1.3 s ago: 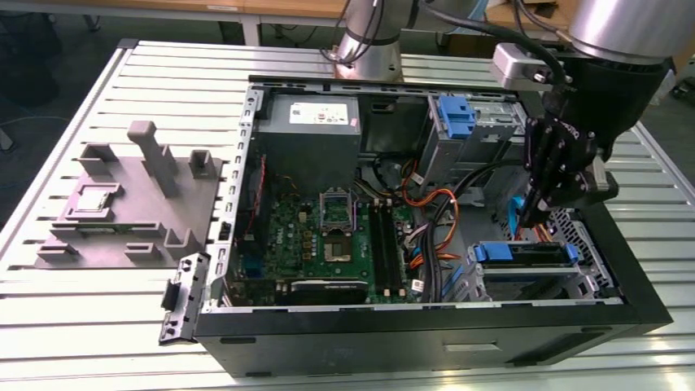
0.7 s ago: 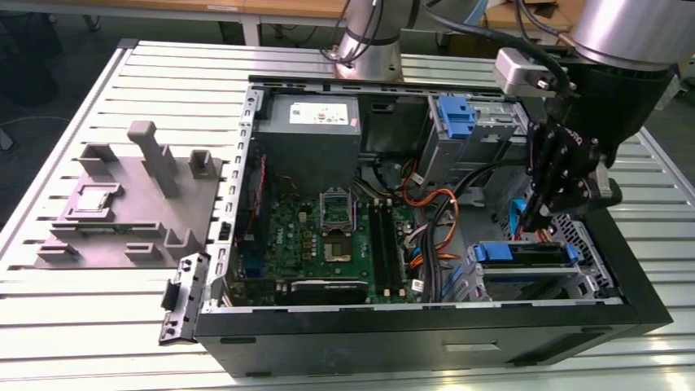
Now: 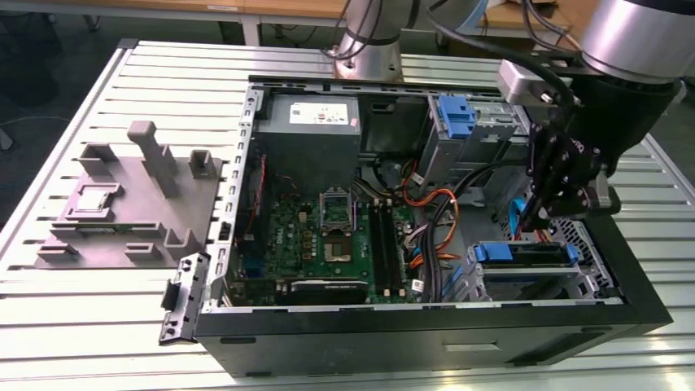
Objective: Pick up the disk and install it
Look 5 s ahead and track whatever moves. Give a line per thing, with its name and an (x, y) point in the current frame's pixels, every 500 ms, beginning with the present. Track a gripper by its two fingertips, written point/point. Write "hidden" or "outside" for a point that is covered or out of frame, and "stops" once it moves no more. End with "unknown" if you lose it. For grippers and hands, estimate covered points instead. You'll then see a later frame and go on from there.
robot gripper: (521, 230)/(529, 232) (523, 235)/(530, 237) (526, 240)/(532, 242) stops

